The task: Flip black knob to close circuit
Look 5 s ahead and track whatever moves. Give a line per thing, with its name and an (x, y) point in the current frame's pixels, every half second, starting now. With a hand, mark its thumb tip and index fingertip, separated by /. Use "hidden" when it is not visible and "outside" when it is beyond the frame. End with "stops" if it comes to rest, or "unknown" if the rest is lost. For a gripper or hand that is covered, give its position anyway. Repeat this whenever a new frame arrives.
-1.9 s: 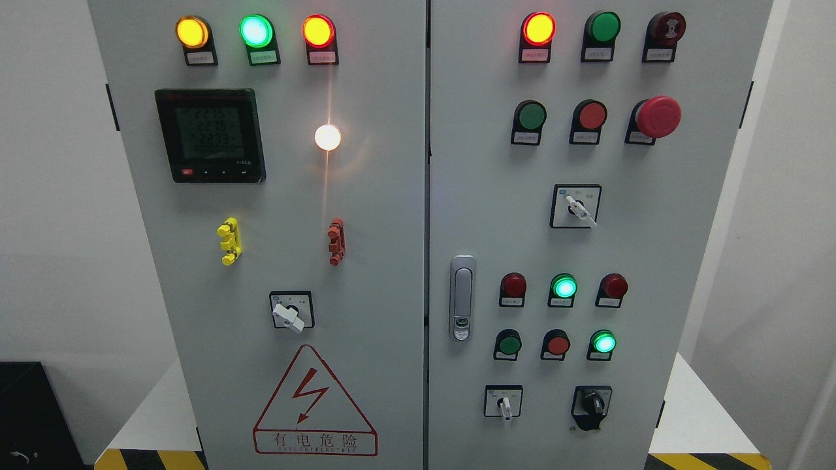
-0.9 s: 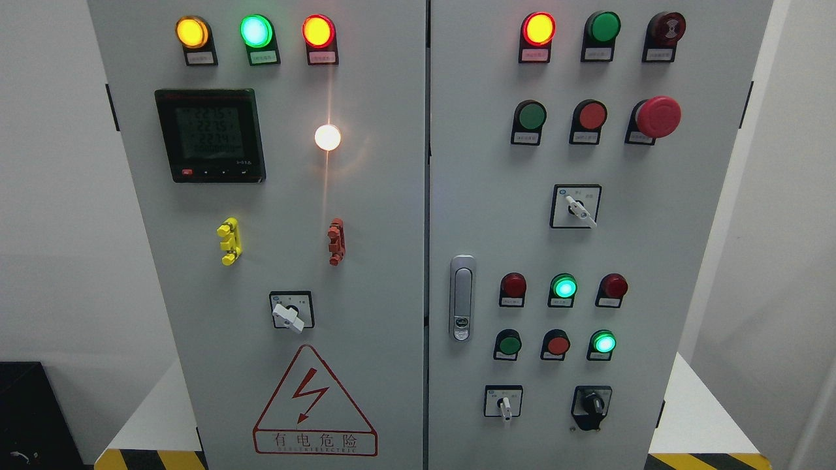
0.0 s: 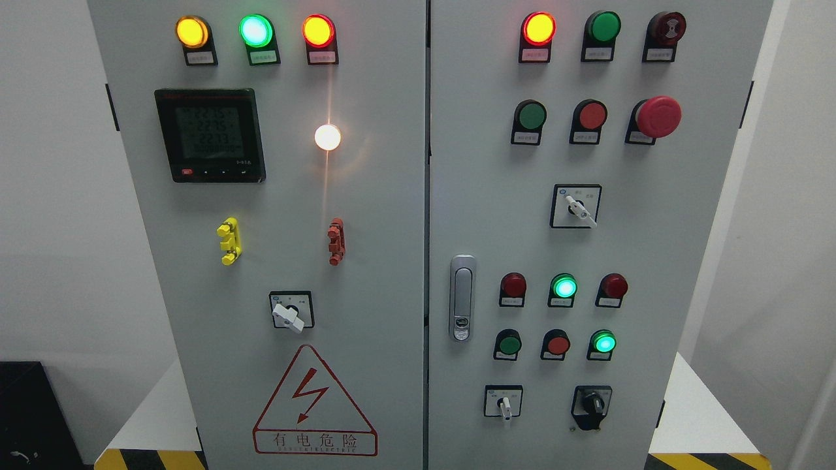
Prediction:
right robot hand: outside outside outside outside outside outside outside (568, 454)/(617, 466) (572, 439)/(620, 462) (573, 431)/(622, 460) (573, 427)/(622, 458)

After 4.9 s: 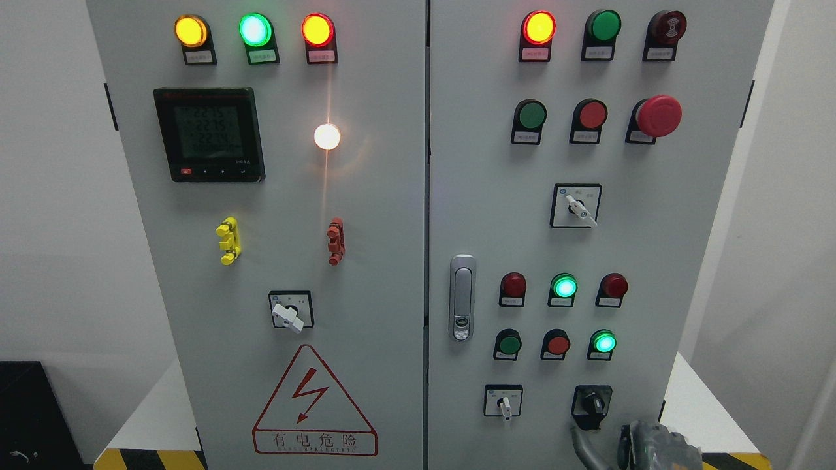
right robot hand: (573, 427)/(623, 458) (572, 428)/(619, 457) (571, 423)/(618, 453) (573, 422)/(621, 452) (575, 421)/(623, 451) (578, 421)/(627, 450) (582, 422)/(632, 451) (585, 423)/(635, 452) (589, 425)/(639, 453) (596, 426)/(645, 453) (600, 425)/(649, 452)

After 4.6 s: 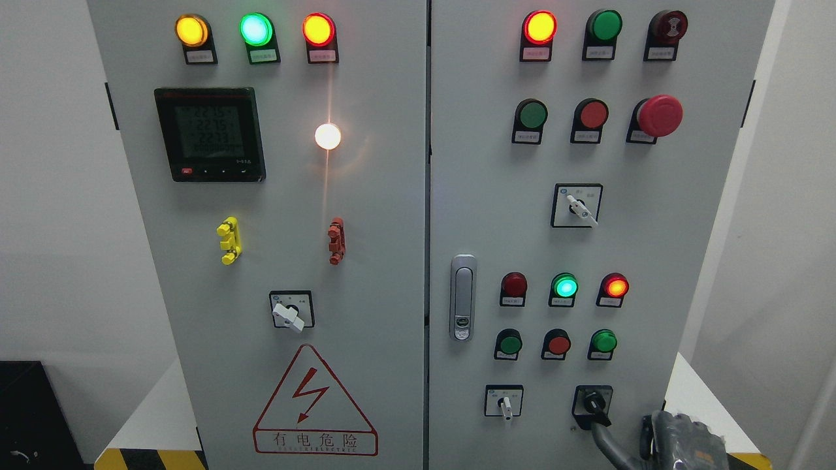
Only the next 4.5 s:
right robot hand: (597, 426)/(647, 453) (601, 424)/(649, 452) (601, 423)/(649, 450) (596, 420)/(645, 448) (588, 418)/(637, 446) (576, 424)/(624, 451) (565, 443)/(612, 461) (566, 461)/(597, 462) (577, 468)/(586, 454) (590, 469)/(613, 461)

